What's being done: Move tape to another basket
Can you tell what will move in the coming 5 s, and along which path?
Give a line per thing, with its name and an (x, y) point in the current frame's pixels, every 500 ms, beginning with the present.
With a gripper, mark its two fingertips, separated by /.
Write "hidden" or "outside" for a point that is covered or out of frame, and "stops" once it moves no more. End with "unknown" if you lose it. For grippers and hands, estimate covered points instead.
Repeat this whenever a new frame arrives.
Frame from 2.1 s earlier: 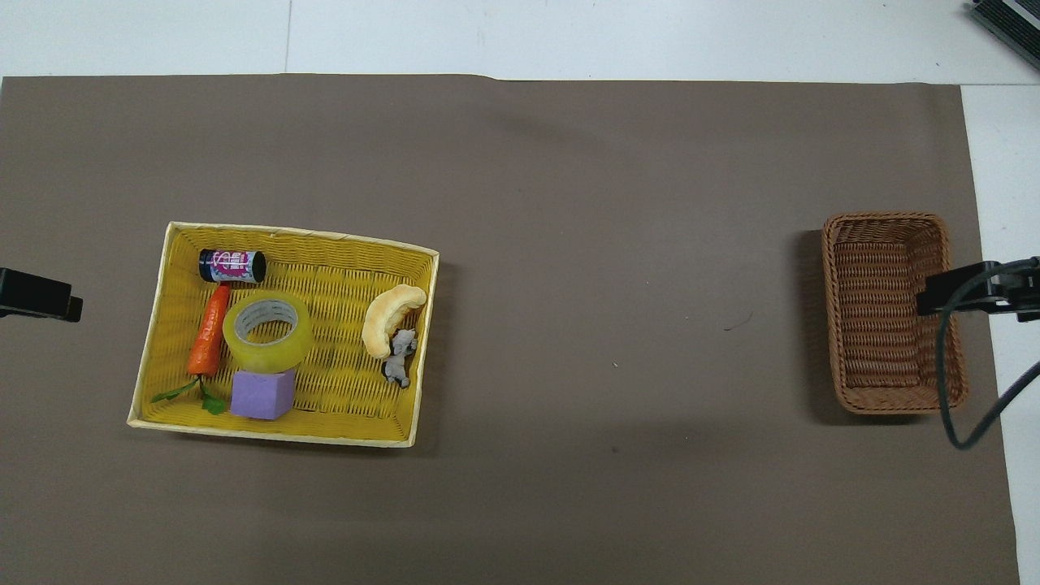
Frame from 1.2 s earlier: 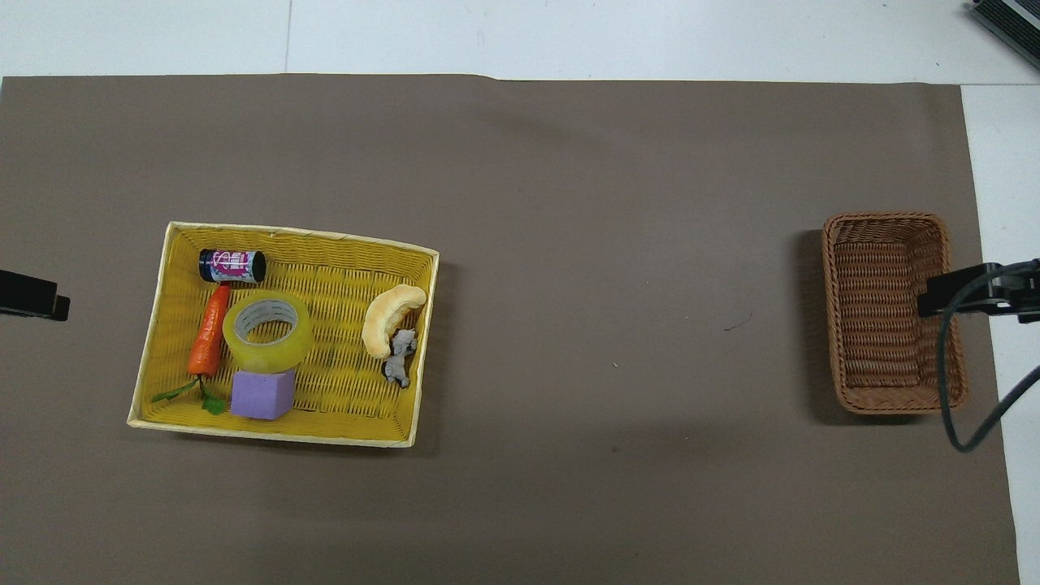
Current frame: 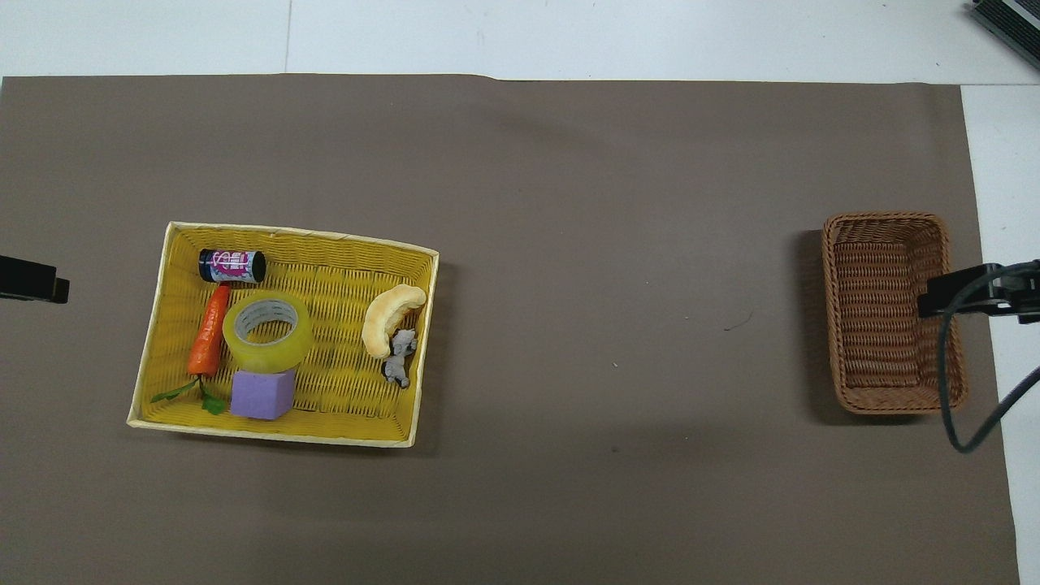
yellow tape roll: (268, 332) (268, 332) (268, 332) (268, 332) (268, 332) (269, 332) (274, 334) (259, 318) (223, 288) (178, 265) (154, 268)
robot's left gripper: (56, 290)/outside (80, 291)/outside (152, 284)/(70, 280) (217, 289)/(145, 297) (252, 326)/(185, 338) (279, 336)/(223, 353) (258, 346)/(241, 352) (240, 330)/(223, 336) (211, 292)/(193, 299) (166, 269)/(145, 271) (116, 285)/(94, 284)
robot's right gripper: (1019, 312)/(925, 306) (1019, 312)/(925, 306) (1019, 312)/(925, 307) (1018, 313)/(925, 307) (1020, 313)/(926, 307) (1022, 312)/(927, 305) (1022, 312)/(928, 305) (1025, 312)/(930, 305) (981, 311)/(896, 304) (898, 293)/(827, 285) (760, 270)/(696, 241)

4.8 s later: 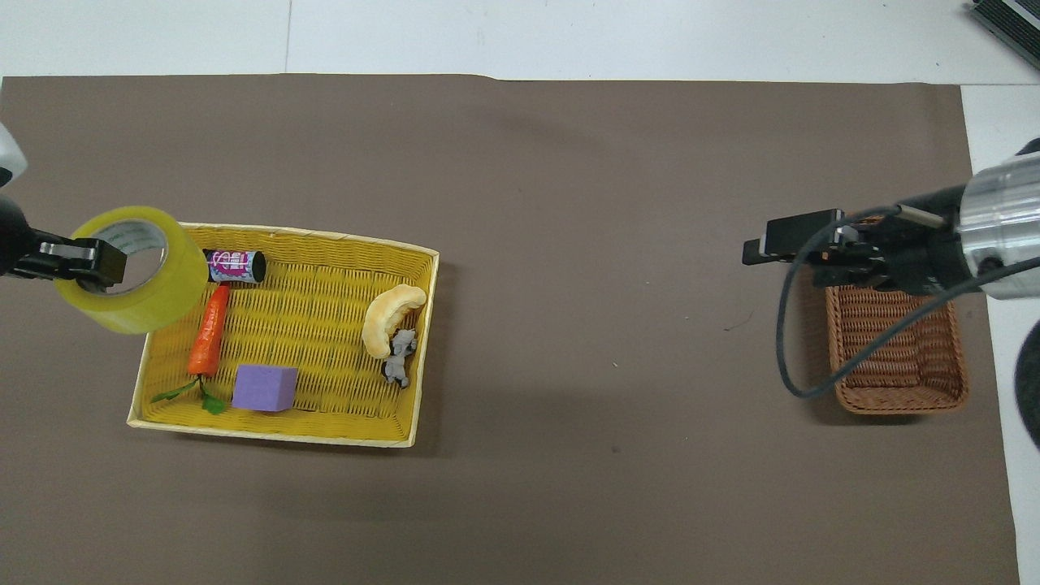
yellow tape roll: (132, 270) (204, 265) (357, 265) (450, 263) (506, 247) (535, 246) (554, 252) (575, 247) (681, 245) (894, 258) (912, 274)
robot's left gripper: (111, 276)/(88, 275) (181, 270)/(159, 269) (337, 270)/(315, 270) (426, 270)/(405, 270) (485, 249)/(465, 250) (511, 250)/(491, 250) (534, 257)/(502, 257) (538, 270)/(452, 267) (474, 262)/(389, 266) (329, 256)/(248, 254) (188, 278)/(104, 273)
robot's right gripper: (808, 274)/(743, 253) (675, 267)/(612, 228) (606, 255)/(554, 206) (581, 255)/(536, 207) (583, 261)/(535, 226) (577, 267)/(539, 245) (567, 266)/(563, 264) (575, 261)/(575, 261) (666, 245)/(666, 245) (894, 270)/(894, 270) (940, 280)/(940, 280)

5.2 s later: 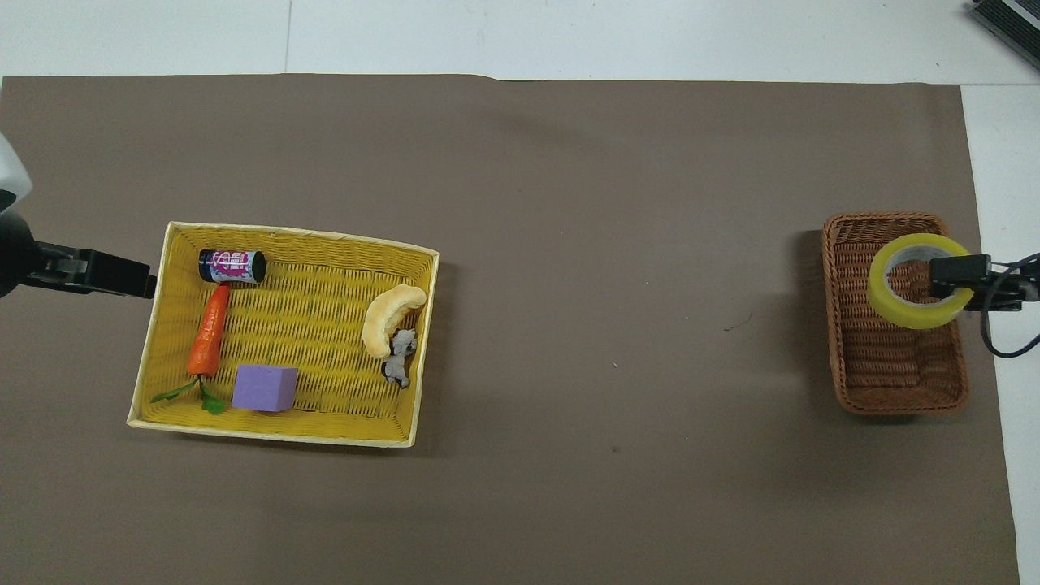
yellow tape roll: (921, 281) (906, 309) (897, 314) stops
robot's left gripper: (145, 285)/(55, 276) (104, 291)/(11, 284) (100, 293)/(8, 282) (81, 307)/outside (63, 316)/outside stops
robot's right gripper: (918, 288)/(918, 288) (903, 314)/(903, 314) (896, 321)/(896, 321) (907, 326)/(886, 317) (953, 274)/(914, 267) (973, 216)/(910, 206) (963, 239)/(887, 224) outside/(982, 262) outside/(966, 292) outside/(959, 302) (1038, 322)/(945, 310)

